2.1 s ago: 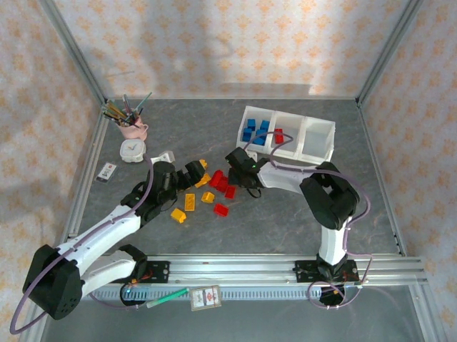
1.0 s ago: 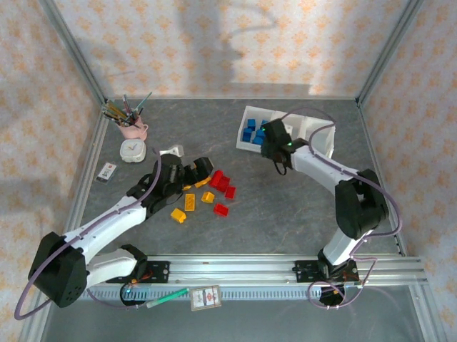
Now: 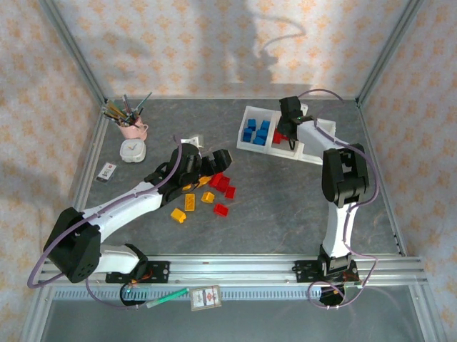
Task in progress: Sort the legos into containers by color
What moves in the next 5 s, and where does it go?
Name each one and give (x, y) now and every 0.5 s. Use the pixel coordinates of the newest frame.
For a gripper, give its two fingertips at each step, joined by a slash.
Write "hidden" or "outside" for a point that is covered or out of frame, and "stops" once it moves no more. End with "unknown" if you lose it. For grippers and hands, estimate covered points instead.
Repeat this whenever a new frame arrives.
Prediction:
robot's left gripper: (208, 162)/(228, 155) (198, 159)/(217, 152) (182, 171)/(202, 163) (176, 175)/(196, 165) (175, 176)/(195, 166) (175, 176)/(195, 166) (175, 176)/(195, 166) (175, 176)/(195, 167) (175, 176)/(195, 167) (175, 176)/(195, 167) (186, 173)/(206, 164)
robot's right gripper: (284, 128)/(295, 131) (266, 142)/(280, 145) (237, 171)/(252, 172) (223, 185)/(240, 185) (229, 193)/(245, 194) (233, 191)/(249, 192) (239, 200)/(252, 200) (234, 197)/(248, 197) (234, 192)/(251, 192) (240, 190)/(252, 190) (267, 158)/(279, 161)

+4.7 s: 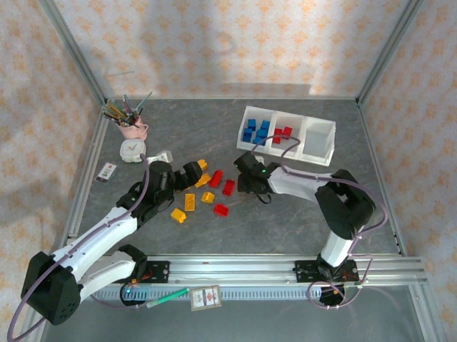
red lego brick: (228, 187) (228, 187) (228, 187) (228, 187) (228, 187) (228, 187) (228, 187) (228, 187) hidden (283, 143) hidden
robot's left gripper: (177, 176)/(197, 166) (195, 170)/(214, 162) (203, 162)/(223, 154) (201, 159)/(221, 152) (180, 169)/(200, 161) (173, 175)/(193, 165) (173, 175)/(193, 165) (175, 176)/(195, 166) (197, 173)/(216, 166) (206, 165)/(226, 158) (204, 164)/(224, 157)
robot's right gripper: (244, 185)/(256, 185) (281, 141)/(293, 145) (282, 130)/(297, 135) (277, 132)/(294, 137) (244, 162)/(263, 165) (222, 185)/(240, 186) (224, 186)/(235, 187) (234, 183)/(241, 183) (280, 149)/(286, 152) (284, 132)/(293, 135) (279, 127)/(293, 131)

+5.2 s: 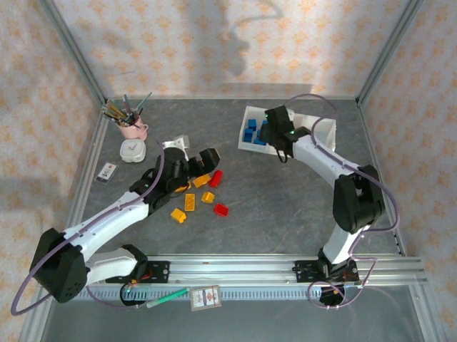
red lego brick: (216, 179) (216, 179) (216, 179) (216, 179) (221, 175) (244, 157) (267, 139) (281, 128) stops
robot's left gripper: (196, 161)/(215, 153) (175, 174)/(194, 164) (170, 176)/(190, 166) (170, 177)/(189, 166) (170, 177)/(190, 167) (179, 178)/(199, 169) (199, 172)/(218, 165) (203, 167)/(222, 159) (200, 164)/(220, 156) (183, 172)/(203, 163) (169, 184)/(189, 173)
robot's right gripper: (266, 133)/(281, 137) (226, 165)/(244, 168) (209, 175)/(226, 177) (211, 178)/(220, 180) (219, 174)/(223, 175) (262, 155)/(265, 156) (292, 134)/(296, 136) (284, 117)/(294, 121) (272, 129)/(285, 133) (237, 170)/(253, 171) (216, 201)/(234, 199)

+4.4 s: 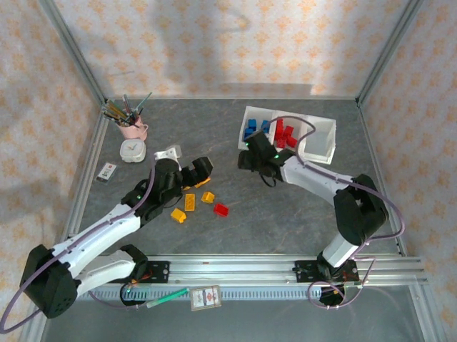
red lego brick: (221, 209) hidden hidden hidden hidden hidden hidden hidden (290, 127) stops
robot's left gripper: (188, 169)/(208, 161) (171, 182)/(191, 172) (166, 189)/(186, 177) (165, 189)/(185, 177) (165, 189)/(184, 177) (171, 186)/(191, 175) (192, 169)/(212, 160) (200, 160)/(220, 152) (191, 160)/(210, 151) (167, 179)/(186, 168) (161, 184)/(180, 172)
robot's right gripper: (244, 160)/(260, 162) (219, 195)/(238, 194) (216, 213)/(235, 208) (219, 205)/(236, 201) (220, 204)/(232, 201) (233, 180)/(246, 180) (280, 131)/(293, 135) (285, 113)/(301, 119) (252, 133)/(272, 136) (209, 170)/(229, 171) (193, 172)/(213, 170)

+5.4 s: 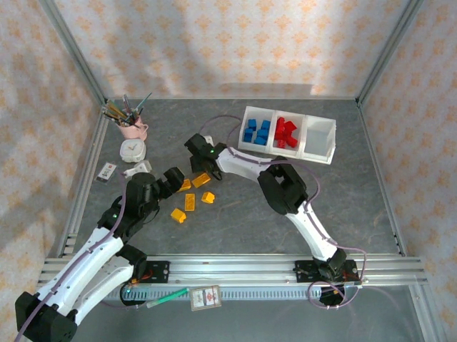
robot's left gripper: (158, 184)/(178, 172) (159, 184)/(178, 172) (182, 175)/(201, 166) (215, 166)/(235, 161) (217, 164)/(238, 159) (205, 160)/(226, 155) (168, 178)/(188, 168) (160, 185)/(180, 174) (158, 185)/(179, 173) (158, 186)/(178, 173) (168, 182)/(188, 171)
robot's right gripper: (198, 165)/(213, 162) (205, 162)/(214, 160) (255, 145)/(265, 147) (315, 134)/(324, 140) (313, 126)/(327, 135) (277, 134)/(295, 141) (220, 175)/(241, 174) (193, 183)/(215, 177) (194, 185)/(214, 176) (196, 182)/(210, 176) (225, 165)/(239, 163)

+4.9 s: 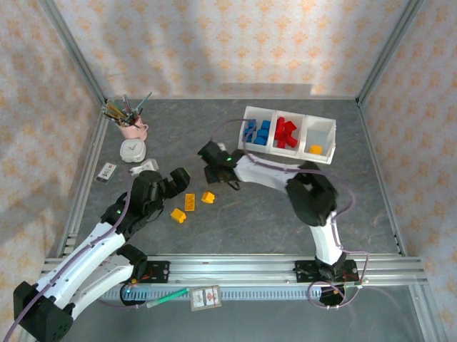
robot's left gripper: (163, 184)/(184, 173) (194, 174)/(214, 167) (210, 164)/(230, 158) (207, 161)/(228, 156) (174, 173)/(194, 164) (159, 187)/(180, 175) (156, 189)/(176, 176) (156, 189)/(176, 176) (172, 181)/(193, 171) (195, 164)/(215, 157) (199, 159)/(219, 153)
robot's right gripper: (213, 175)/(226, 171) (284, 146)/(298, 151) (314, 133)/(329, 142) (301, 127)/(321, 137) (241, 161)/(263, 163) (208, 204)/(227, 198) (204, 199)/(218, 192) (211, 194)/(218, 191) (243, 161)/(250, 161) (312, 134)/(318, 137) (312, 123)/(324, 130)

